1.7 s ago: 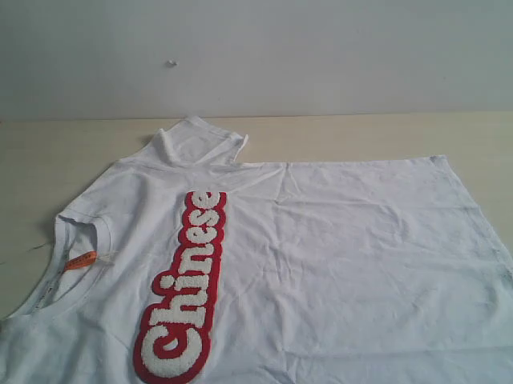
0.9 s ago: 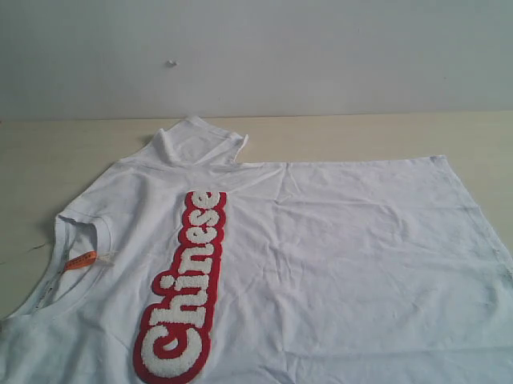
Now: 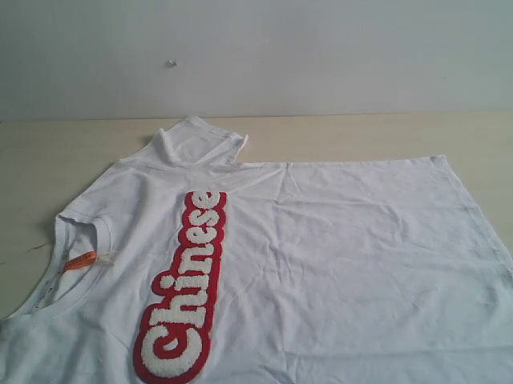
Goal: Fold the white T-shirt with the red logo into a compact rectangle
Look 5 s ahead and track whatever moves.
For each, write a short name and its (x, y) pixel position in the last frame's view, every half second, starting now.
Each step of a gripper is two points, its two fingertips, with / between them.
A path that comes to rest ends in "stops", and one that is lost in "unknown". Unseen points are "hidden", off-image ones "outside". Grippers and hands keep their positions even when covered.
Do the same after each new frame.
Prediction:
robot's left gripper: outside outside outside outside outside outside outside (54, 171)/(54, 172) (55, 267)/(54, 268) (60, 293)/(60, 293) (78, 249)/(62, 314)
robot's right gripper: outside outside outside outside outside outside outside (477, 195)/(477, 194) (456, 250)/(456, 249) (449, 280)/(448, 277) (452, 317)/(438, 228)

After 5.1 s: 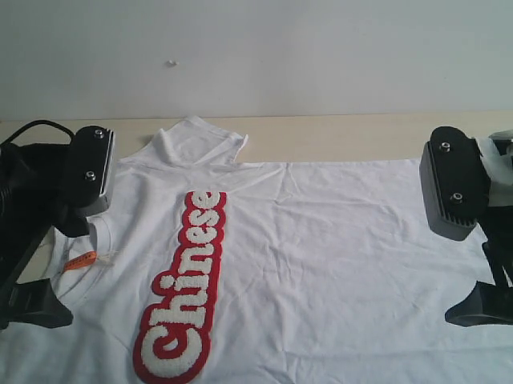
robot's left gripper: (83, 236)/(64, 321) (82, 227)/(59, 322) (85, 221)/(53, 290) (87, 223)/(54, 291) (88, 225)/(54, 292) (88, 225)/(54, 292) (97, 217)/(70, 285) (104, 224)/(80, 290) (120, 233)/(105, 296) (114, 242)/(99, 303) (103, 272)/(102, 276)
robot's right gripper: (452, 322)/(437, 225) (460, 309)/(446, 215) (466, 305)/(439, 223) (476, 302)/(452, 231) (486, 288)/(465, 224) (484, 296)/(466, 234) (475, 300)/(460, 239) (472, 287)/(466, 264) (468, 274)/(468, 272) stops

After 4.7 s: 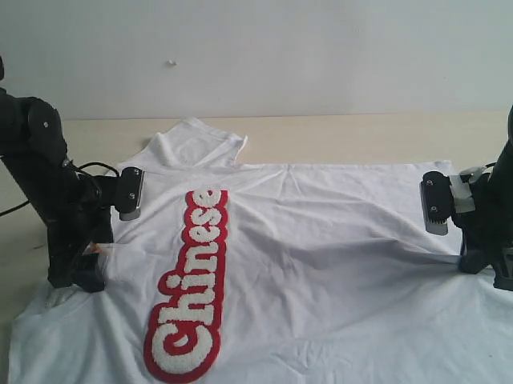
white T-shirt with red logo: (270, 274) (263, 272) (256, 271) (246, 251) (234, 214) (218, 207) (218, 247) (241, 289) (242, 292) (234, 282) (227, 277)
robot's left gripper: (107, 255)/(96, 298) (103, 264)/(102, 269) (87, 207)/(87, 212) (61, 172)/(61, 177) (10, 120)/(10, 127) outside outside outside outside outside (52, 193)/(55, 198)
robot's right gripper: (468, 274)/(468, 272) (469, 270)/(468, 268) (481, 226)/(481, 224) (501, 180)/(501, 178) outside outside outside outside outside outside (428, 212)/(429, 210)

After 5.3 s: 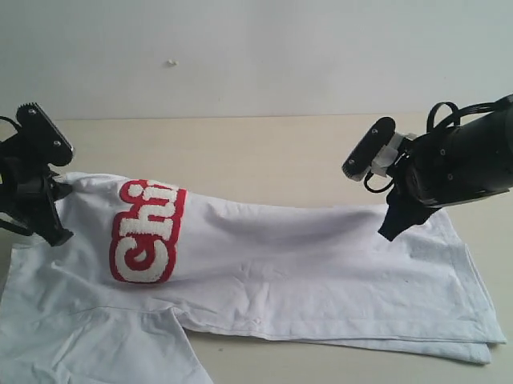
white T-shirt with red logo: (224, 280) (225, 281) (226, 282) (226, 282) (226, 282) (226, 282) (228, 282) (235, 281) (237, 281) (233, 283) (229, 286)
robot's left gripper: (63, 182)/(71, 192) (41, 138)/(62, 154) (2, 240)/(2, 240) outside outside/(4, 367) outside/(32, 377) (30, 382)/(33, 382) (63, 339)/(65, 338) (40, 293)/(59, 284) (5, 325)/(34, 317) outside
robot's right gripper: (405, 204)/(427, 178) (400, 205)/(437, 167) (383, 222)/(384, 221) (344, 266)/(344, 266) (343, 287)/(344, 287) stops

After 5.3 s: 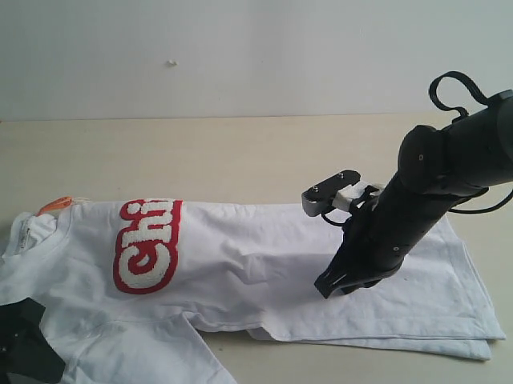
white T-shirt with red logo: (229, 286) (230, 287) (235, 294) (250, 282) stops
robot's left gripper: outside/(63, 375) outside outside (89, 251)/(91, 241) (82, 272)/(87, 239) (87, 279)/(98, 251) (116, 281)/(134, 265) (136, 227)/(151, 213) (124, 191)/(139, 180) (169, 262)/(185, 268) (149, 216)/(170, 222)
robot's right gripper: (342, 288)/(342, 288) (342, 288)/(342, 288) (342, 288)/(342, 288) (342, 292)/(343, 292) (342, 292)/(343, 292) (343, 294)/(343, 294) (343, 294)/(343, 294) (342, 294)/(343, 294) (342, 289)/(342, 289) (341, 272)/(341, 271) (339, 276)/(340, 276)

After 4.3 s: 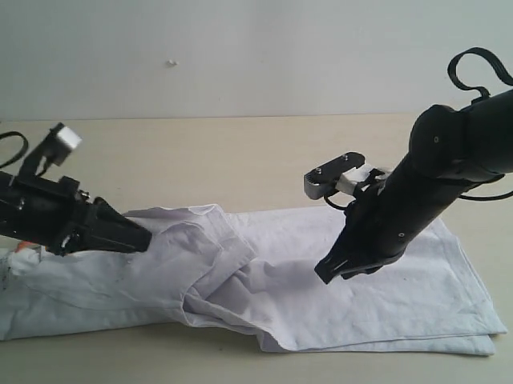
white T-shirt with red logo: (252, 280) (251, 279) (251, 278) (250, 278) (250, 278) (252, 277) (234, 268) (210, 254) (247, 262) (285, 270) (292, 277)
robot's left gripper: (142, 246)/(154, 245) (155, 235)/(176, 241) (110, 176)/(134, 182) outside outside/(21, 290) (30, 316)/(47, 302) outside/(2, 254) (30, 163)/(32, 156) (178, 174)/(182, 170) (297, 210)/(305, 207) (313, 241)/(343, 239)
robot's right gripper: (340, 272)/(340, 272) (341, 276)/(341, 276) (339, 276)/(340, 276) (337, 280)/(337, 279) (336, 281)/(337, 281) (336, 281)/(337, 281) (350, 274)/(350, 274) (363, 259)/(364, 259) (394, 199)/(394, 199) (399, 183)/(400, 183) (398, 187)/(399, 187)

